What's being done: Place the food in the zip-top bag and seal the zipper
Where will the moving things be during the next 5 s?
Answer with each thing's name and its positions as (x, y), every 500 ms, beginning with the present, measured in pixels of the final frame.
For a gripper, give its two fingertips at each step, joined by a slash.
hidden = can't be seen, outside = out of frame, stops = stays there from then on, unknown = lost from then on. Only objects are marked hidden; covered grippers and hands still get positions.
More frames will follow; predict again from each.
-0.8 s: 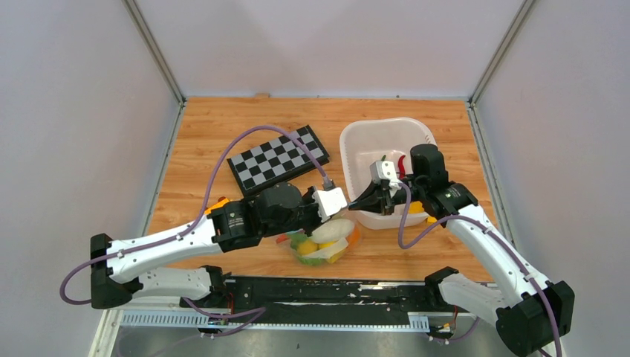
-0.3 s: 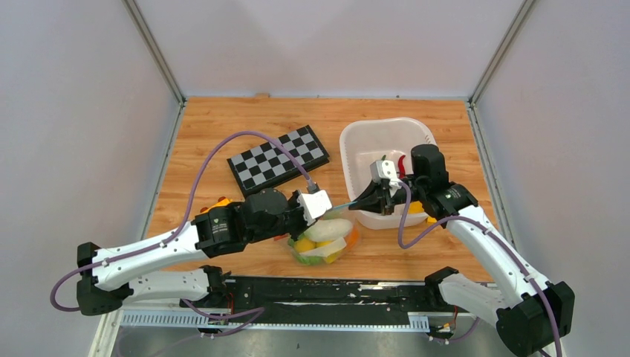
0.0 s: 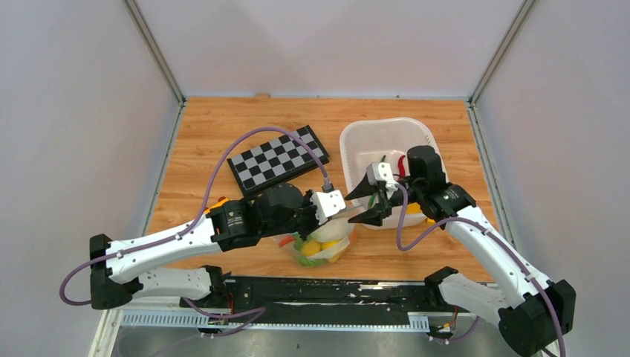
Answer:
clear zip-top bag of toy vegetables: (320, 240) (320, 240) (321, 239) (326, 236) (327, 234) (326, 232) (325, 230) (325, 230) (323, 230) (311, 231) (300, 211)
red chili pepper: (400, 173) hidden hidden hidden hidden (400, 173) (400, 173) (398, 180) (396, 187) (396, 187) (398, 178)
robot's left gripper: (330, 217)/(330, 218) (333, 218)/(333, 219) (329, 216)/(329, 217) (308, 219)/(308, 220) (296, 219)/(297, 220) (285, 220)/(286, 221) (278, 216)/(278, 217) (270, 210)/(280, 221) (260, 193)/(283, 212) (257, 188)/(283, 206) (239, 183)/(267, 197)
robot's right gripper: (347, 220)/(344, 200) (337, 221)/(334, 209) (336, 214)/(335, 213) (337, 207)/(337, 206) (340, 202)/(340, 201) (342, 201)/(342, 200) (342, 197)/(342, 196) (341, 200)/(341, 199) (334, 202)/(334, 201) (315, 201)/(315, 200) (306, 174)/(307, 173)

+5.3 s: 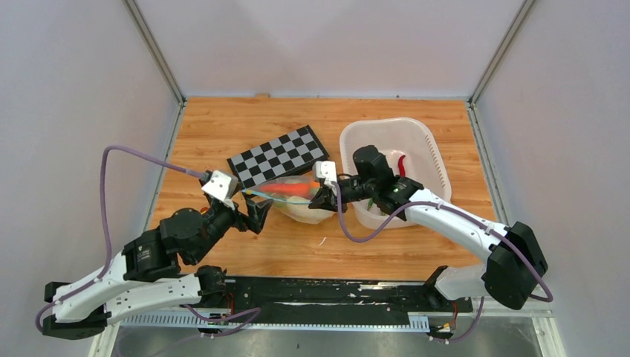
clear zip-top bag of toy vegetables: (293, 198) (295, 222) (291, 240) (291, 239) (294, 238) (297, 235) (303, 229) stops
white plastic basket: (395, 172) (395, 172) (395, 171) (396, 171) (411, 164) stops
green chili pepper: (378, 183) (378, 183) hidden (381, 173) (391, 170) (391, 172) (391, 172) hidden hidden (391, 175) (391, 175)
robot's left gripper: (245, 184)/(273, 199) (255, 188)/(284, 203) (253, 205)/(282, 212) (255, 213)/(282, 215) (261, 219)/(287, 223) (273, 226)/(297, 231) (281, 220)/(303, 225) (260, 213)/(285, 214) (232, 204)/(260, 200) (223, 187)/(254, 186) (204, 162)/(236, 158)
robot's right gripper: (309, 205)/(309, 204) (315, 226)/(313, 219) (315, 232)/(316, 222) (320, 214)/(329, 206) (330, 212)/(348, 202) (313, 226)/(331, 217) (308, 204)/(327, 195) (321, 195)/(340, 181) (352, 176)/(380, 159) (381, 161)/(416, 153) (407, 145)/(441, 147)

